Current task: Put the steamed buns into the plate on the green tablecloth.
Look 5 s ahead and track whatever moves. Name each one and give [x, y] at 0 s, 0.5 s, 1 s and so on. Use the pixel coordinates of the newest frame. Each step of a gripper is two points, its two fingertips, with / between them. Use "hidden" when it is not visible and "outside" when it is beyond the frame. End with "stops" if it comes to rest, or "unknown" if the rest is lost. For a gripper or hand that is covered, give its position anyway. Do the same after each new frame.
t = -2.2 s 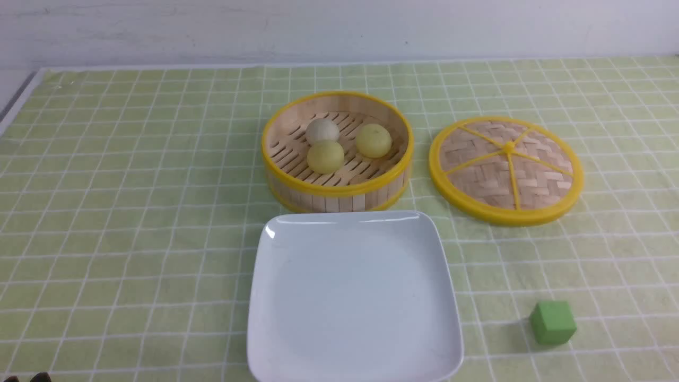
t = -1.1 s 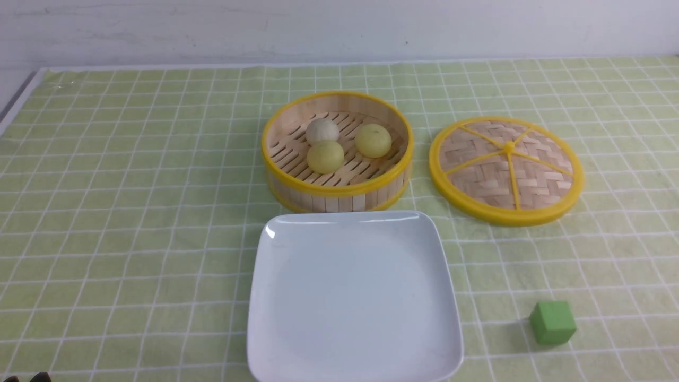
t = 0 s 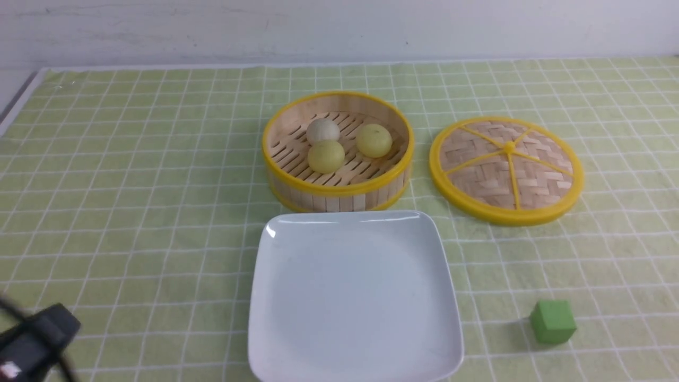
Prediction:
yellow steamed bun: [372, 140] [372, 140] [372, 140] [372, 141] [370, 143] [403, 199] [417, 255] [404, 265] stops
robot's left gripper: [59, 319]/[59, 319] [124, 379]/[124, 378] [128, 357]/[133, 355] [119, 359]/[143, 348] [118, 355]/[143, 345] [118, 355]/[143, 344] [118, 353]/[143, 342] [118, 349]/[142, 339] [134, 316]/[135, 316] [267, 149]/[273, 148] [304, 134]/[338, 126]
robot's right gripper: outside [593, 307]/[593, 307] [414, 180]/[425, 178] [375, 121]/[396, 116] [369, 138]/[372, 137] [404, 95]/[406, 94] [415, 245]/[419, 245] [408, 229]/[441, 217] outside outside outside

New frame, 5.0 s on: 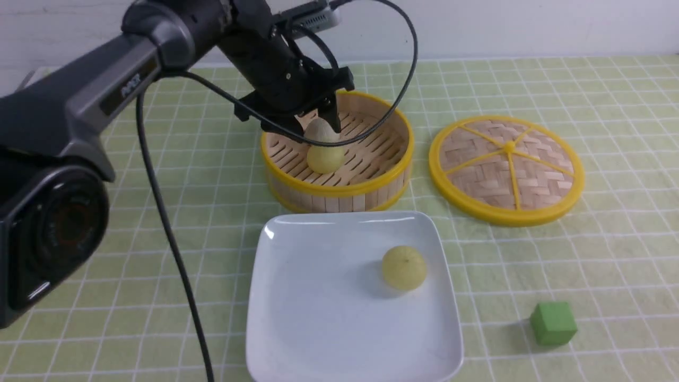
yellow steamed bun: [326, 156] [328, 155] [265, 63] [302, 255] [303, 273] stops
white steamed bun: [323, 133] [323, 133] [323, 133] hidden [323, 133] [323, 133] [328, 136] [317, 49] [361, 256] [354, 323] [329, 323]
robot's left gripper: [304, 134]/[338, 126] [319, 158]/[329, 156] [261, 66]/[263, 65] [293, 248]/[306, 248] [289, 157]/[318, 153] [307, 115]/[322, 111] [314, 138]/[342, 136] [320, 80]/[322, 80] [341, 201]/[344, 201] [351, 315]/[363, 319] [315, 297]/[354, 313]

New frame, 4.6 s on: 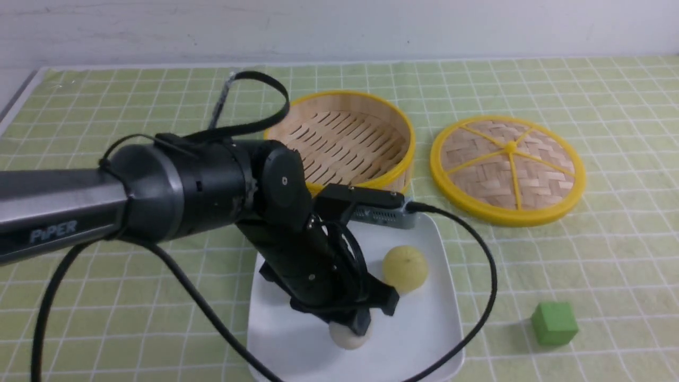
white steamed bun: [349, 326] [324, 322] stops
robot's left gripper: [344, 318]/[364, 325] [311, 283]/[351, 300] [298, 260]/[307, 263] [295, 257]/[295, 257] [293, 257]/[294, 257] [288, 244]/[290, 245] [188, 255]/[190, 255] [103, 349]/[106, 350] [131, 340]/[134, 341] [92, 353]/[98, 354] outside

